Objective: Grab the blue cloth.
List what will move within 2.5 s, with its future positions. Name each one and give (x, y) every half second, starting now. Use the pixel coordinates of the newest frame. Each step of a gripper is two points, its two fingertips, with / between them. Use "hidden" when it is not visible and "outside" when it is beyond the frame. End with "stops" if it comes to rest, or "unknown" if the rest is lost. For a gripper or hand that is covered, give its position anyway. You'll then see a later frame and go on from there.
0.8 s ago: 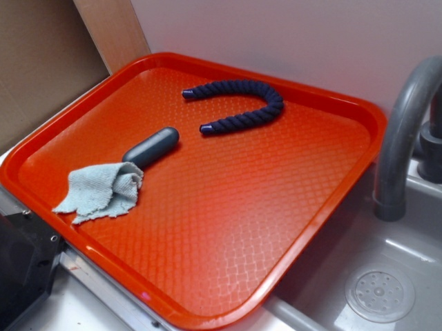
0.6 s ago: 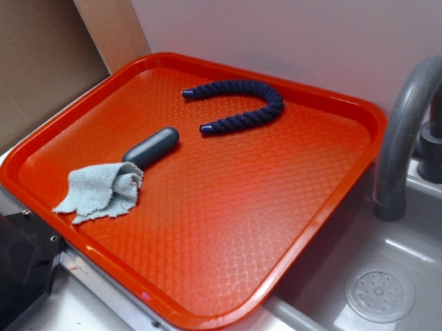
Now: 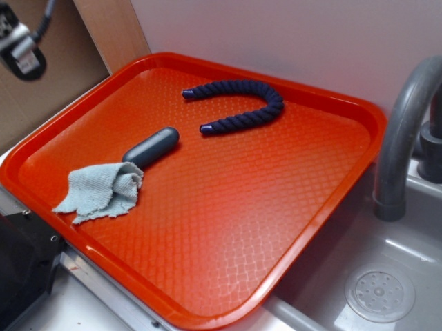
light blue cloth: (102, 191) (102, 191) (102, 191) (101, 191) (91, 188) (82, 185)
robot's right gripper: (20, 49)/(44, 66) (85, 124)/(105, 153) (105, 148)/(119, 183) (128, 162)/(143, 197) (125, 172)/(133, 188) (102, 135)/(109, 141)

